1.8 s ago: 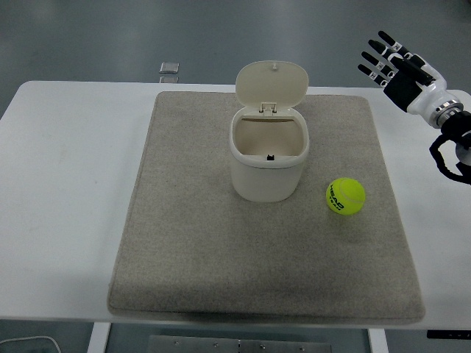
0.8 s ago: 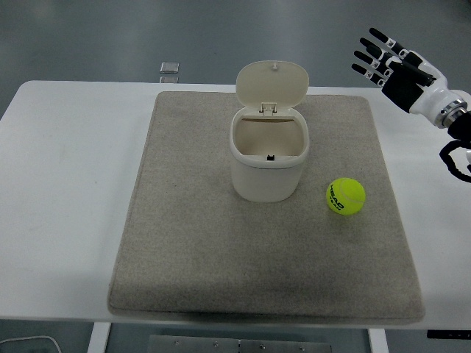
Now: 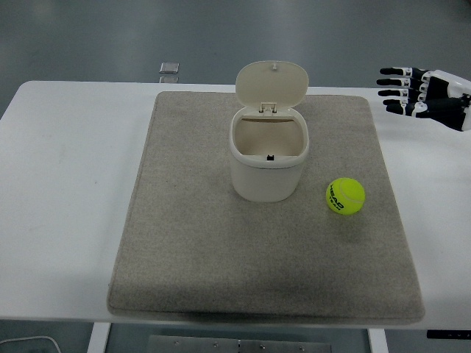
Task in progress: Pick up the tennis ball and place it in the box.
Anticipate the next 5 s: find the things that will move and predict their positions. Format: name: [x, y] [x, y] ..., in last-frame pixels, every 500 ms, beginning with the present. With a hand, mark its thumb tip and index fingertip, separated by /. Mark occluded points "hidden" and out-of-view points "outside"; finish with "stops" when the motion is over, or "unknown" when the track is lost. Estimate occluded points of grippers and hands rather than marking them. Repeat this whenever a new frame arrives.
yellow tennis ball: [345, 196] [345, 196] [345, 196] [345, 196] [345, 196] [346, 197] [347, 193] [345, 165] [331, 129] [294, 120] [286, 128]
black and white robot hand: [387, 108]/[381, 71] [376, 138]/[358, 90] [364, 190]/[335, 143] [359, 208]/[330, 163] [356, 213]/[327, 168] [355, 215]/[329, 177] [355, 210]/[331, 177] [354, 182]/[329, 146] [341, 148]/[315, 108] [302, 140]/[278, 98] [295, 145]/[273, 102]

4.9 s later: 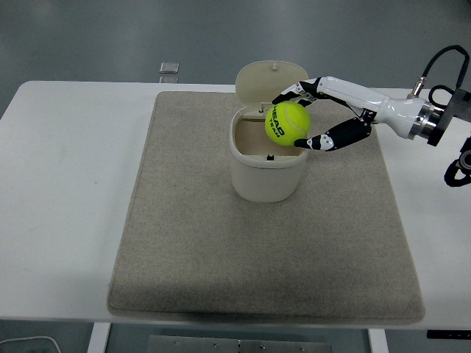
yellow tennis ball: [288, 124] [280, 144] [275, 154] stops
black and white robot hand: [295, 143]/[273, 102] [296, 150]/[271, 101] [313, 136]/[292, 85] [352, 104]/[343, 54] [349, 92]/[354, 60] [363, 83]/[358, 61] [380, 86]/[355, 54] [399, 79]/[379, 50] [403, 78]/[383, 48] [403, 72]/[382, 42] [407, 73]/[385, 42]

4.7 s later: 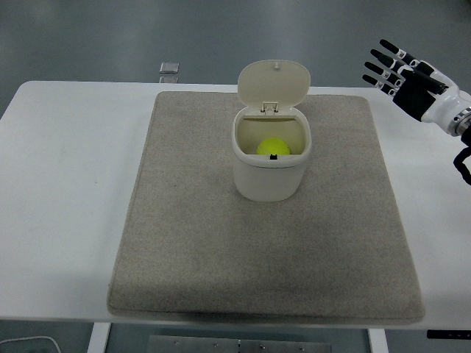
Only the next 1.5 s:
black and white robot hand: [403, 72]/[381, 42] [409, 74]/[388, 43] [416, 75]/[395, 44] [421, 76]/[401, 46]

